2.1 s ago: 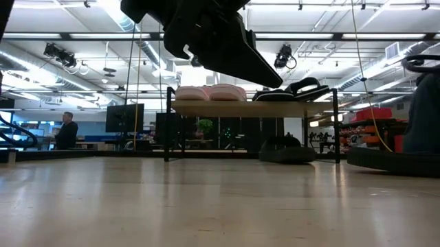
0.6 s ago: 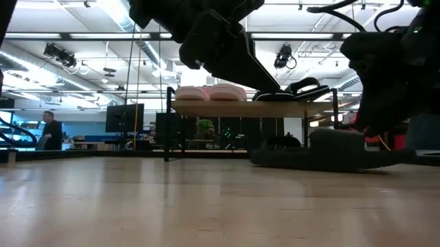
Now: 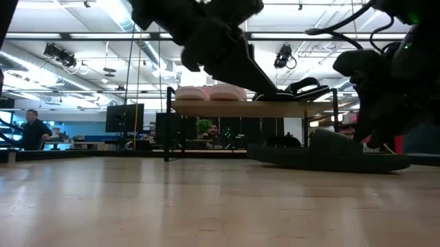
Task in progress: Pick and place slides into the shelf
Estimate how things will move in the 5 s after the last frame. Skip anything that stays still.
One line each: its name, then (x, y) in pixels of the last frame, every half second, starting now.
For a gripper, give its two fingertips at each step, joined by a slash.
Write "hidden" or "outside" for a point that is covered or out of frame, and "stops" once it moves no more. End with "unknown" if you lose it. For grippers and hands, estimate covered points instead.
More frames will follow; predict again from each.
dark slide sandal: (329, 154) (305, 152) (276, 148) (265, 151) (265, 151) (265, 151) (262, 151) (257, 149) (241, 143) (224, 137) (219, 141)
dark slide sandal: (287, 150) (287, 150) hidden hidden hidden hidden hidden hidden hidden (276, 150) (276, 150)
robot's left gripper: (277, 92)/(277, 92) (270, 106)/(270, 107) (287, 125)/(289, 126) (295, 116)/(297, 116) (271, 120)/(268, 125) (279, 120)/(275, 133) (279, 135)/(277, 147) (266, 134)/(266, 135) (239, 102)/(239, 103) (220, 126)/(221, 126) (222, 132)/(223, 134)
robot's right gripper: (358, 142)/(371, 149) (334, 145)/(345, 154) (311, 129)/(319, 138) (288, 114)/(295, 124) (321, 82)/(323, 95) (339, 16)/(337, 33) (337, 5)/(334, 23) (337, 5)/(334, 22) outside/(349, 14) outside/(349, 16) (355, 3)/(350, 21)

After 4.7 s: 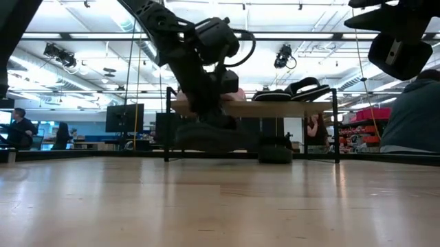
dark slide sandal: (217, 135) (220, 145) (225, 149) (230, 150) stops
robot's left gripper: (219, 128)/(219, 129) (223, 132)/(226, 138) (219, 133)/(223, 141) (222, 119)/(225, 124) (249, 127)/(249, 127) (232, 158)/(232, 158) (227, 152)/(227, 152) (238, 148)/(238, 148) (211, 145)/(211, 145) (168, 42)/(167, 41) outside
robot's right gripper: (355, 2)/(350, 21) (355, 3)/(350, 22) (355, 3)/(350, 22) (355, 4)/(350, 23) (355, 7)/(351, 25) (356, 7)/(350, 25) (356, 9)/(351, 27) (352, 11)/(348, 28) (353, 17)/(349, 34) (360, 16)/(355, 33) outside

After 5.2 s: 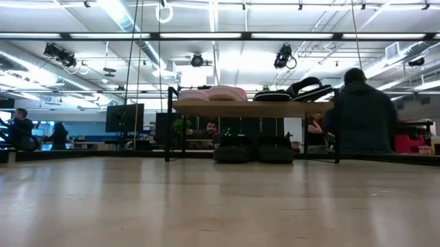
robot's left gripper: outside outside (77, 2)/outside (79, 14)/(76, 11) (80, 18)/(76, 14) stops
robot's right gripper: outside outside outside outside (386, 7)/(374, 17) outside/(383, 8) (406, 0)/(392, 11) (402, 15)/(389, 25) stops

